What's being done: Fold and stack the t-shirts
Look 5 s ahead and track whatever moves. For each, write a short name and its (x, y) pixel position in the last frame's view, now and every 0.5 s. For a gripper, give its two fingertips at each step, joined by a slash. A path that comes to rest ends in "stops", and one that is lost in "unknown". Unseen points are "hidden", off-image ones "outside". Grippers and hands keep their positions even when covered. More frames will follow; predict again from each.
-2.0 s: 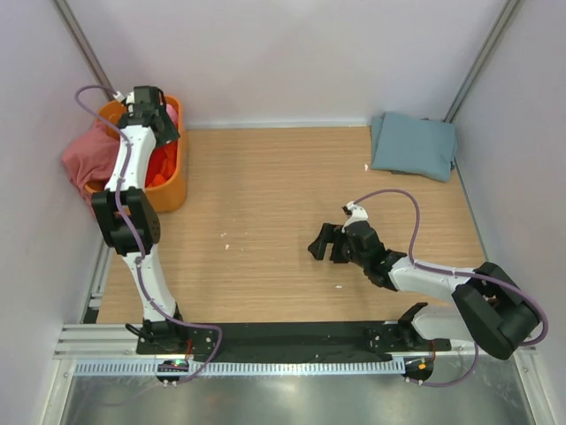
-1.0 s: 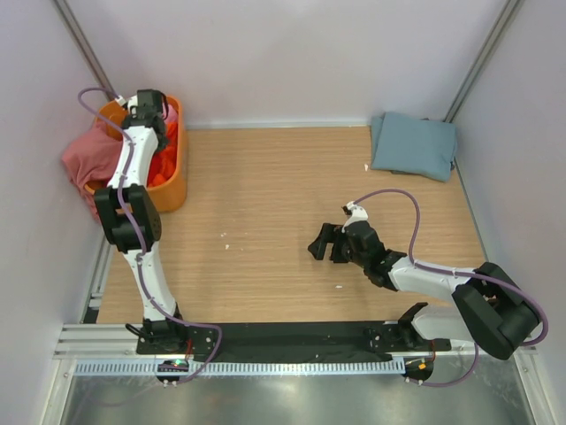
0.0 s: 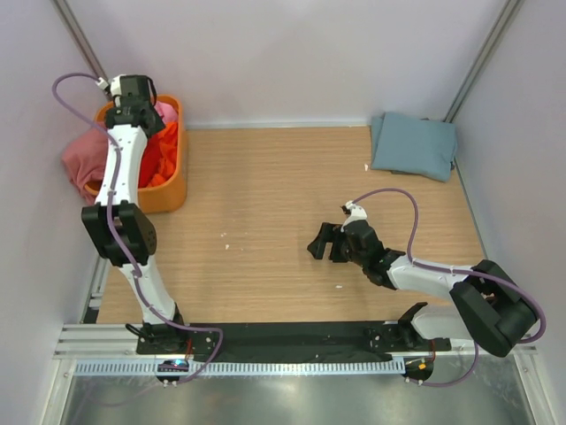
red t-shirt: (143, 155) (154, 142) (171, 117) (330, 204) (370, 225) (372, 226) (370, 229) (334, 205) (324, 207) (329, 207) (335, 202)
robot's left gripper: (134, 140)/(152, 130) (150, 149)/(151, 148) (183, 72)/(183, 72) (177, 133)/(216, 125) (218, 210)/(248, 206) (205, 228)/(236, 225) (197, 233)/(228, 230) (189, 231)/(220, 226) (246, 238)/(266, 238) (273, 242)/(292, 247) (275, 235)/(283, 238)
robot's right gripper: (309, 246)/(332, 247) (309, 246)/(331, 247) (314, 245)/(336, 246) (370, 193)/(399, 201) (368, 207)/(398, 218) (346, 237)/(370, 244) (325, 212)/(325, 212) (339, 113)/(339, 113) (354, 169)/(354, 169) (381, 144)/(381, 144) (388, 129)/(388, 129)

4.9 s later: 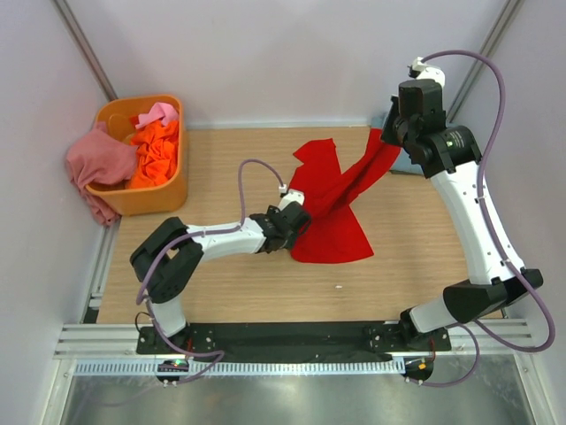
red t-shirt: (335, 202) (334, 202) (325, 206) (318, 209) (318, 209) (318, 209) (317, 209) (317, 200) (328, 191) (364, 229) (302, 244)
robot's left gripper: (272, 234)/(286, 238) (274, 231)/(274, 231) (210, 222)/(239, 222) (245, 239)/(258, 240) (252, 244)/(264, 246) (249, 236)/(264, 239) (251, 236)/(252, 236) (249, 212)/(249, 212) (204, 180)/(204, 180) (118, 166)/(118, 166) (204, 128)/(204, 128)
robot's right gripper: (389, 129)/(389, 129) (390, 127)/(390, 127) (392, 149)/(392, 149) (376, 170)/(376, 170) (375, 171)/(375, 171) (373, 173)/(373, 173) (372, 173)/(372, 173) (380, 159)/(380, 159) (423, 113)/(423, 113) outside (394, 82)/(394, 82)

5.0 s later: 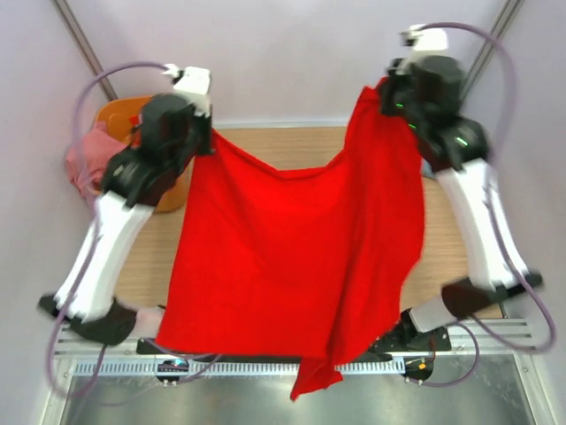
red t-shirt: (301, 244) (295, 241) (295, 241) (295, 241) (293, 237) (285, 226) stops
robot's left gripper: (208, 128)/(208, 128) (205, 169)/(231, 167) (219, 194)/(243, 189) (245, 200)/(265, 194) (244, 190)/(263, 183) (212, 192)/(229, 183) (211, 186)/(233, 178) (260, 255)/(283, 257) (239, 274)/(262, 274) (228, 273)/(247, 269) (223, 274)/(243, 269)
robot's right gripper: (383, 87)/(383, 87) (332, 132)/(360, 131) (332, 127)/(360, 131) (328, 175)/(354, 179) (331, 179)/(355, 184) (313, 155)/(335, 160) (319, 154)/(343, 159) (325, 256)/(354, 262) (325, 274)/(349, 282) (357, 278)/(357, 278) (369, 269)/(383, 278)

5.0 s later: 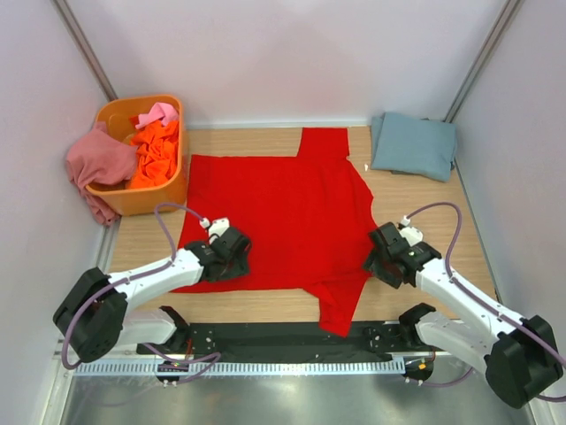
robot's left gripper: (223, 275)/(243, 270) (266, 268)/(287, 270) (331, 296)/(345, 302) (330, 305)/(345, 312) (332, 307)/(336, 309) (334, 306)/(335, 307) (334, 302)/(334, 302) (296, 304)/(302, 304) (244, 278)/(275, 274) (204, 263)/(235, 253) (197, 267)/(226, 256)
robot's right gripper: (367, 269)/(384, 279) (352, 268)/(370, 277) (387, 225)/(404, 238) (395, 233)/(414, 246) (397, 236)/(415, 248) (390, 239)/(409, 250) (387, 240)/(406, 251) (372, 245)/(391, 254) (321, 283)/(337, 284) (311, 349)/(330, 342) (319, 347)/(338, 341)

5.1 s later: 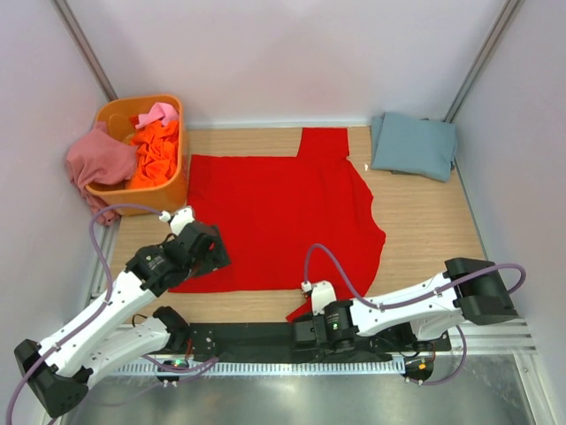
red t-shirt: (283, 225) (283, 225) (283, 224) (283, 222) (281, 219) (281, 219) (281, 219) (282, 218) (283, 212) (285, 205) (285, 202)
robot's left gripper: (197, 267)/(226, 256) (196, 267)/(225, 256) (195, 272)/(223, 259) (188, 295)/(212, 277) (185, 295)/(201, 274) (181, 296)/(192, 282) (185, 285)/(186, 284) (192, 278)/(192, 278) (197, 247)/(197, 247) (195, 239)/(195, 239) (194, 229)/(194, 229)
robot's right gripper: (320, 346)/(338, 340) (322, 342)/(325, 341) (356, 330)/(356, 330) (341, 299)/(341, 299) (355, 263)/(355, 263) (359, 262)/(359, 262) (363, 264)/(363, 264) (368, 265)/(368, 265) (349, 232)/(349, 232) (359, 199)/(359, 199) (356, 195)/(356, 195)

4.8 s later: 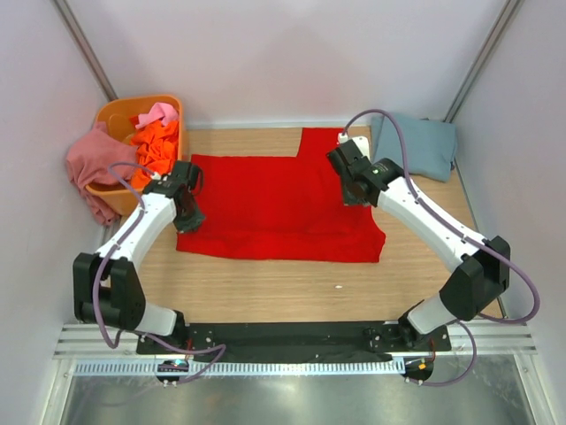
red t-shirt: (285, 203) (285, 201) (285, 200) (285, 200) (285, 200) (296, 203) (311, 208) stops
robot's left gripper: (194, 230)/(194, 230) (195, 222)/(195, 222) (195, 214)/(198, 213) (180, 220)/(199, 212) (181, 242)/(200, 234) (182, 242)/(201, 234) (189, 242)/(208, 236) (182, 238)/(202, 231) stops
robot's right gripper: (357, 197)/(357, 197) (354, 186)/(354, 186) (359, 181)/(359, 181) (351, 175)/(378, 175) (364, 245)/(385, 255) (382, 248)/(383, 249) (403, 242)/(426, 261) (386, 219)/(393, 225) (377, 221)/(386, 228) (380, 221)/(383, 224) (369, 202)/(369, 202)

